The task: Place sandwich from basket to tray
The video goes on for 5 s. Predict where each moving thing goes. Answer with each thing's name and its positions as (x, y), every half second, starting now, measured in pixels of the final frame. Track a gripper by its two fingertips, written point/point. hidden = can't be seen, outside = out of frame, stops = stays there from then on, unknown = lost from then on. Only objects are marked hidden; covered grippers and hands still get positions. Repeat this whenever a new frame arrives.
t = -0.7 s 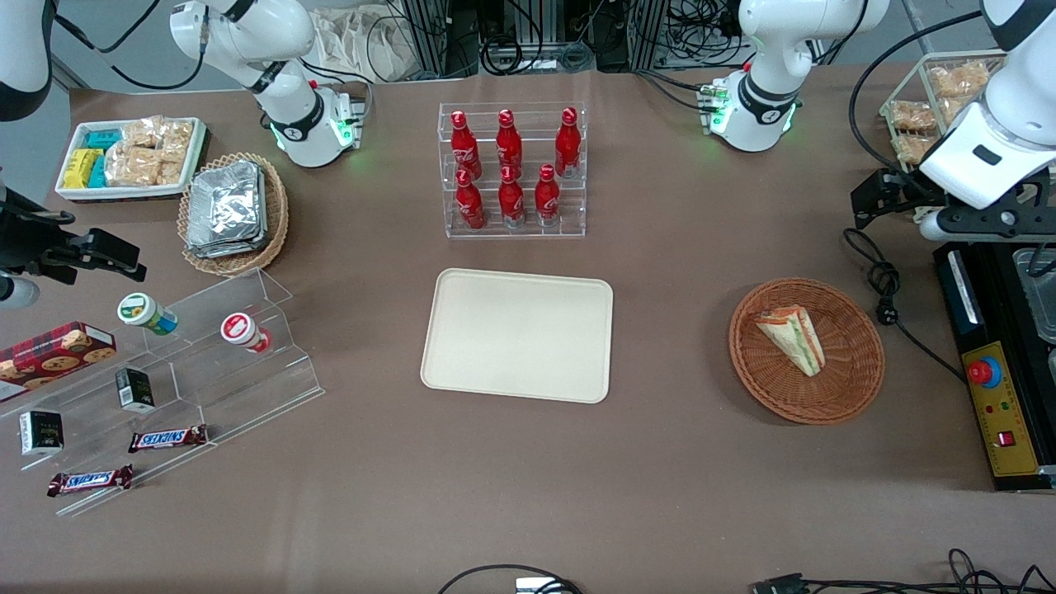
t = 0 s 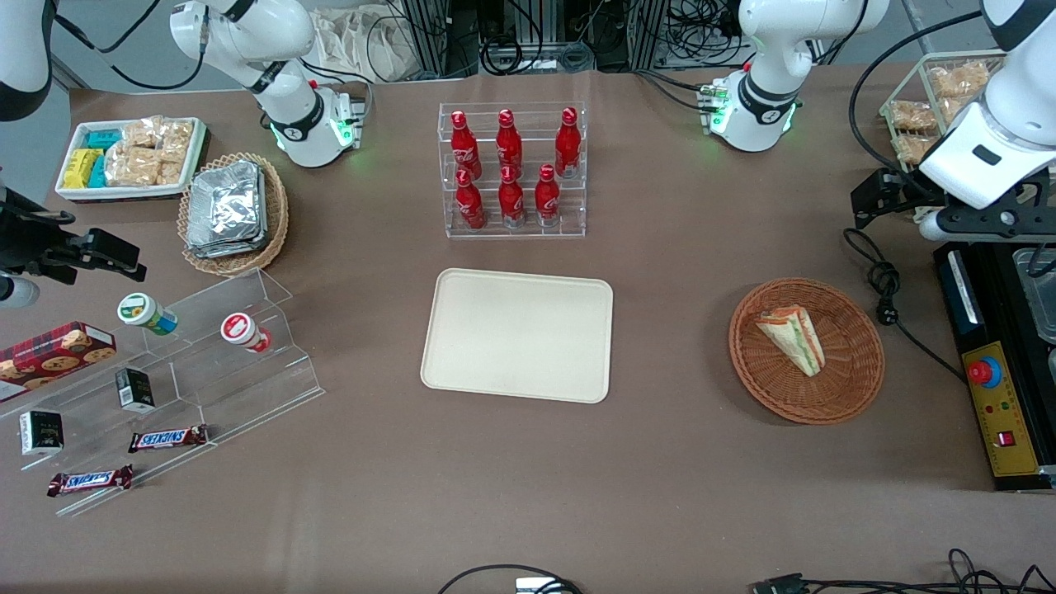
wrapped triangular sandwich: (794, 338) (794, 338) (794, 338) (794, 338) (794, 338) (794, 338) (794, 338) (794, 338) (768, 327) (716, 312) (645, 330)
gripper: (860, 223)/(932, 224) (853, 233)/(922, 234) (860, 263)/(921, 252) (828, 307)/(880, 290) (808, 337)/(853, 319) (782, 346)/(820, 325) (772, 345)/(808, 325) (780, 341)/(795, 332) (770, 322)/(786, 317) (705, 307)/(717, 307) (622, 312)/(632, 314)

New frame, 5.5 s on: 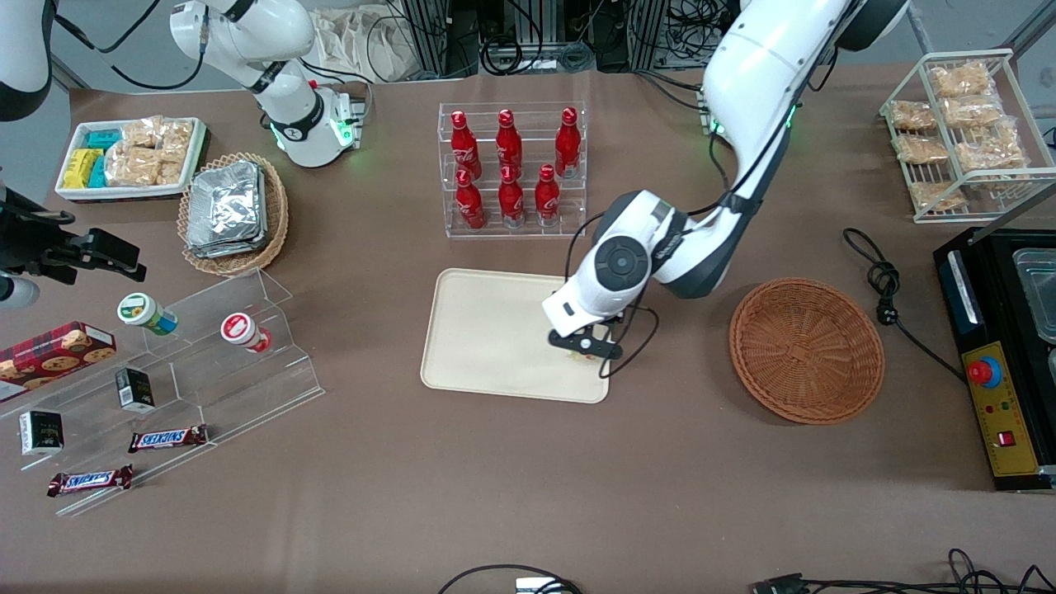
gripper: (575, 316)/(585, 318) (570, 325)/(577, 327) (563, 324)/(589, 330) (568, 329)/(614, 337) (645, 304)/(701, 306) (756, 234)/(824, 233) (811, 226)/(879, 221) (821, 222)/(889, 217) (866, 231)/(936, 232) (873, 234)/(944, 239) (877, 235)/(947, 239)

